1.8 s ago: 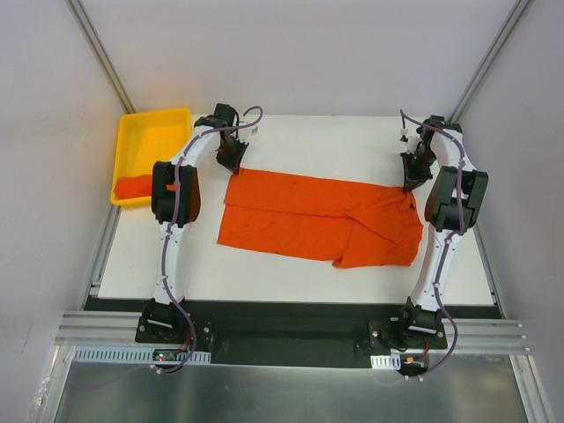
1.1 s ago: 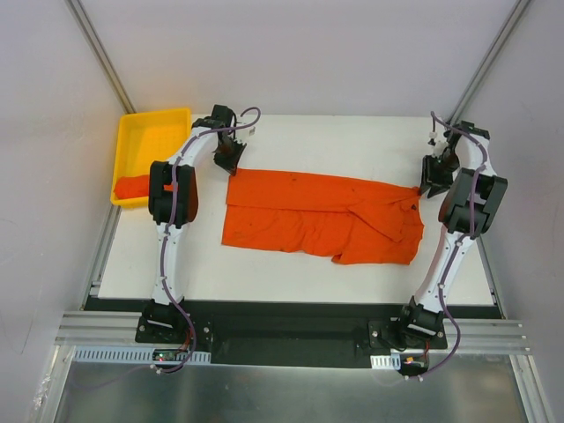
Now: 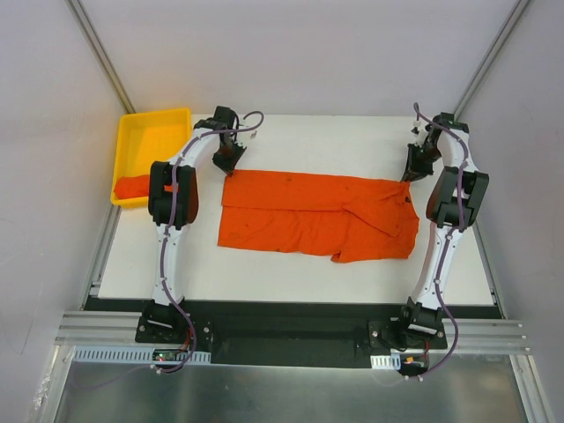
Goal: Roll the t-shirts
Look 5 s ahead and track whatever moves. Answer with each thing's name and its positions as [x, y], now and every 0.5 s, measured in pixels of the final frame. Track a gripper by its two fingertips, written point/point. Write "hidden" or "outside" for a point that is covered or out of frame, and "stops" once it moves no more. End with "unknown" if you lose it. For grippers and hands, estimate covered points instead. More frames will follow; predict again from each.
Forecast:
robot's left gripper: [228, 175]/[229, 175] [227, 175]/[228, 175] [223, 161]/[232, 167] [233, 166]/[234, 167] [228, 201]/[229, 201] [227, 196]/[228, 197] [275, 136]/[287, 148] [331, 168]/[342, 178] [355, 181]/[364, 188] [354, 194]/[361, 198] [359, 193]/[363, 195]
robot's right gripper: [403, 182]/[404, 182] [416, 174]/[425, 178] [422, 171]/[436, 176] [406, 191]/[412, 191] [413, 199]/[416, 199] [419, 203]/[427, 201] [410, 195]/[422, 195] [407, 201]/[418, 203] [406, 209]/[416, 212] [406, 210]/[416, 214] [406, 218]/[415, 221]

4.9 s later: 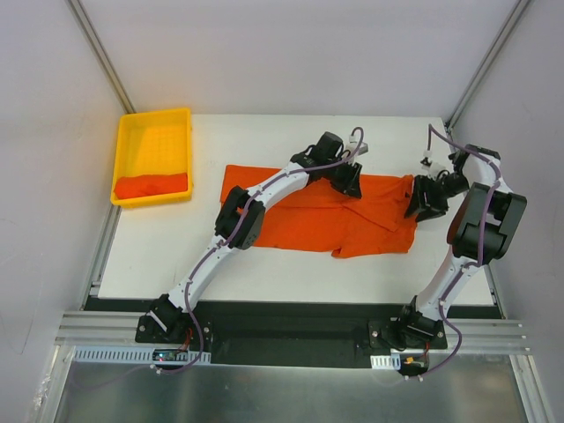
robot's left gripper: [358, 193]/[362, 196] [362, 193]/[363, 194] [362, 193]/[363, 194] [362, 194]/[363, 194] [362, 194]/[363, 194] [362, 194]/[363, 194] [363, 194]/[363, 194] [361, 197]/[362, 197] [355, 191]/[355, 191] [352, 199]/[353, 200] [351, 202]/[351, 203]
robot's right gripper: [406, 217]/[416, 220] [400, 224]/[408, 226] [394, 229]/[401, 232] [391, 226]/[397, 228] [395, 229]/[400, 230] [396, 226]/[400, 226] [397, 226]/[397, 226] [400, 213]/[400, 213] [403, 208]/[403, 208] [395, 209]/[395, 209] [403, 195]/[403, 195]

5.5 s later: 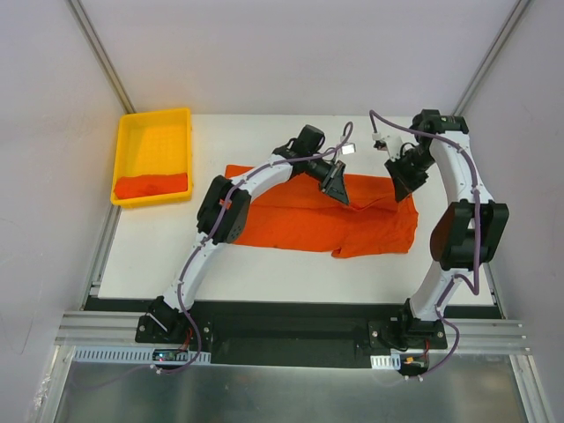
orange t-shirt: [320, 211] [319, 211] [319, 211] [319, 211] [319, 211] [320, 210] [317, 206] [312, 203] [312, 203] [314, 197] [314, 193]
robot's left gripper: [351, 201]/[351, 202] [350, 198]/[350, 198] [343, 203]/[344, 204] [289, 161]/[294, 163] [258, 174]/[262, 176] [248, 177]/[256, 183] [243, 167]/[256, 174] [250, 155]/[262, 163] [253, 186]/[254, 186] [253, 181]/[255, 182] [249, 161]/[259, 167]
robot's right gripper: [397, 200]/[397, 200] [394, 197]/[394, 197] [393, 216]/[396, 213] [406, 193]/[413, 190] [408, 202]/[415, 203] [408, 208]/[417, 209] [416, 201]/[426, 200] [411, 204]/[421, 202] [397, 215]/[400, 213] [400, 197]/[403, 194] [402, 187]/[412, 181]

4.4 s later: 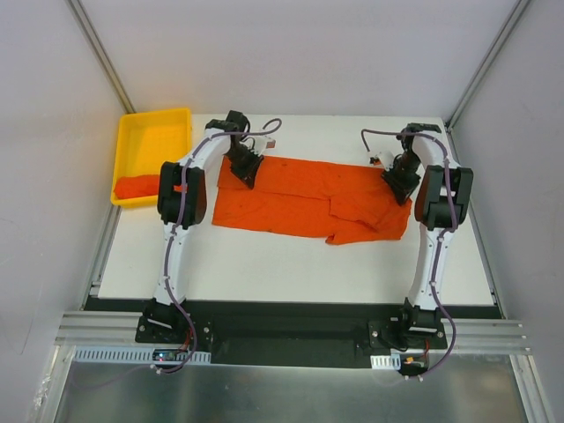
orange t-shirt: [314, 198] [314, 194] [314, 190] [315, 187] [315, 187] [314, 186] [312, 185] [315, 186] stops
robot's left gripper: [252, 186]/[253, 187] [252, 166]/[260, 171] [234, 177]/[246, 183] [219, 199]/[233, 205] [211, 200]/[227, 208] [217, 207]/[224, 210] [218, 203]/[224, 206] [218, 201]/[225, 205] [217, 199]/[226, 204] stops
robot's right gripper: [400, 205]/[403, 203] [397, 195]/[406, 189] [407, 198]/[418, 195] [397, 224]/[407, 221] [391, 230]/[400, 227] [394, 228]/[394, 228] [386, 198]/[387, 198] [375, 181]/[383, 180] [392, 203]/[400, 199] [368, 226]/[372, 218] [368, 231]/[370, 221]

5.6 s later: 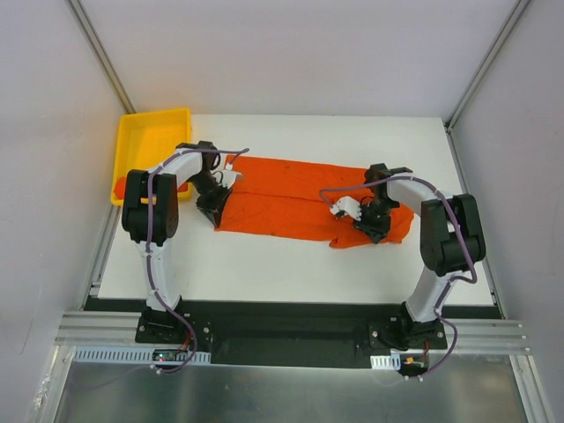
orange t-shirt: [317, 202] [321, 214] [321, 214] [321, 214] [321, 214] [323, 214] [325, 213] [327, 213] [327, 213] [327, 213] [326, 203]
robot's left gripper: [218, 225]/[219, 225] [215, 204]/[225, 208] [219, 161]/[231, 166] [222, 155]/[236, 160] [224, 159]/[238, 163] [225, 160]/[239, 164] [225, 160]/[239, 164] [233, 156]/[247, 159] [233, 164]/[245, 166] [240, 166]/[245, 167] [241, 164]/[242, 164]
robot's right gripper: [374, 242]/[375, 238] [390, 218]/[393, 206] [417, 180]/[428, 179] [409, 189]/[420, 189] [412, 192]/[421, 192] [414, 192]/[420, 192] [417, 192]/[418, 192] [418, 190]/[419, 190] [418, 190]/[418, 190] [418, 189]/[418, 189] [419, 185]/[419, 185]

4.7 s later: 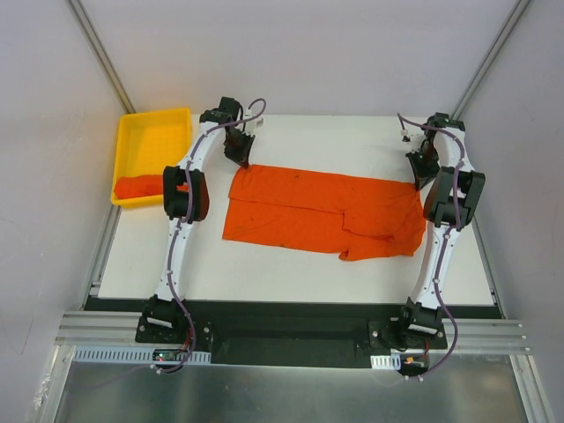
orange t-shirt: [327, 213] [326, 194] [325, 148] [315, 167] [312, 200] [318, 202] [324, 204] [329, 202] stops
robot's left gripper: [245, 167]/[246, 167] [234, 146]/[236, 147] [216, 112]/[218, 112] [170, 118]/[172, 119] [142, 163]/[144, 164] [202, 204]/[203, 205] [217, 175]/[218, 175] [204, 145]/[215, 148] [204, 164]/[218, 170] [212, 197]/[223, 201] [213, 191]/[223, 195]
robot's right gripper: [418, 189]/[418, 189] [424, 168]/[424, 168] [449, 129]/[449, 129] [472, 141]/[472, 141] [487, 195]/[488, 195] [425, 214]/[426, 214] [410, 178]/[410, 178] [404, 157]/[431, 151] [401, 213]/[419, 192] [393, 279]/[390, 259] [399, 268]/[396, 251]

